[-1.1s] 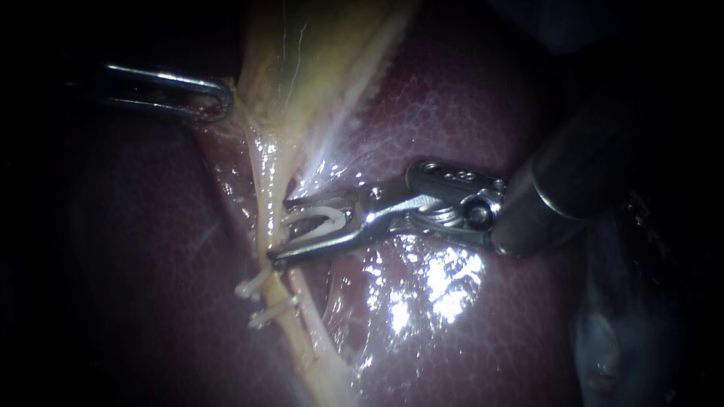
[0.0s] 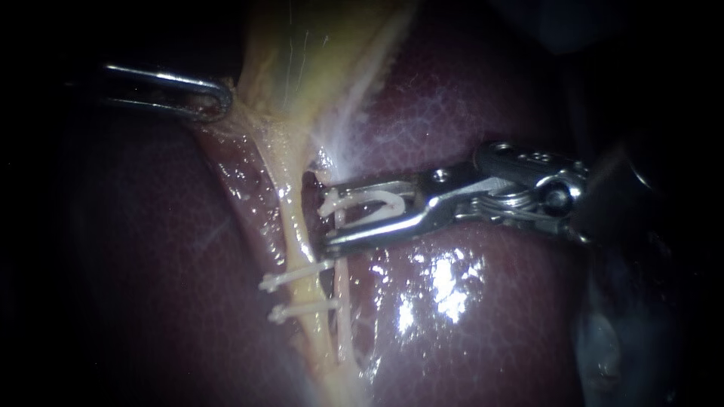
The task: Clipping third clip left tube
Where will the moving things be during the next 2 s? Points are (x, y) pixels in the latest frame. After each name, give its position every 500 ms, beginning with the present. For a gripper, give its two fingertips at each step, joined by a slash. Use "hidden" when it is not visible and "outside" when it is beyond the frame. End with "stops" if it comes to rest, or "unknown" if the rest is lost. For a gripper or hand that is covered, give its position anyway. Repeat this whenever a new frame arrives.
white surgical clip: (359, 215) (334, 215) (310, 215) (290, 190) (287, 192)
right gripper (clip applier): (324, 190)/(318, 249) (300, 193)/(294, 245) (276, 197)/(269, 241) (243, 180)/(242, 216) (239, 192)/(238, 209)

